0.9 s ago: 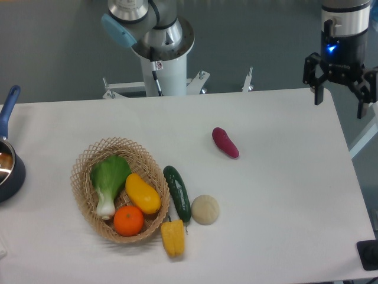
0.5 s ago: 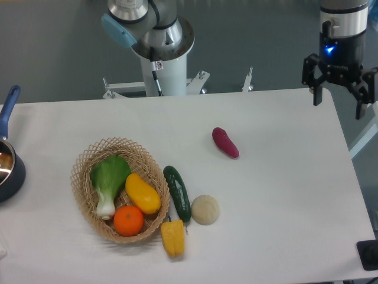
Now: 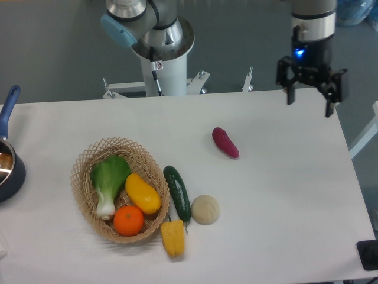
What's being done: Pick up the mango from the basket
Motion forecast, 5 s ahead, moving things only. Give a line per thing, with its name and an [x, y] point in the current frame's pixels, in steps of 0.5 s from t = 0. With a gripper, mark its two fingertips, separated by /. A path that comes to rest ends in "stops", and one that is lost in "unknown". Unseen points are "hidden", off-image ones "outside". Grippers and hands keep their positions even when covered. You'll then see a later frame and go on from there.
gripper: [325, 115]/[290, 103] [286, 128]/[249, 119] [227, 150]/[190, 146] [183, 170]/[147, 172] [157, 186]/[123, 186] [159, 187]/[126, 189] [158, 190]/[126, 194] [159, 190]/[128, 194] [156, 195]/[130, 198] [150, 198]/[134, 199] [147, 190]/[132, 189]

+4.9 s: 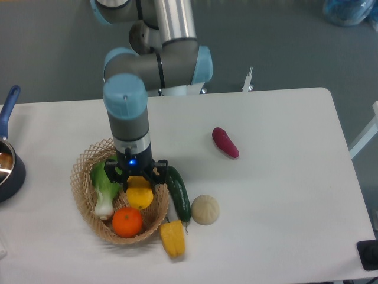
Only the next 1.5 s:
yellow mango: [139, 190] [196, 196] [271, 182] [298, 173]
gripper: [147, 190]/[132, 190] [203, 199]/[186, 199] [285, 188]/[265, 187] [310, 179]/[290, 177]

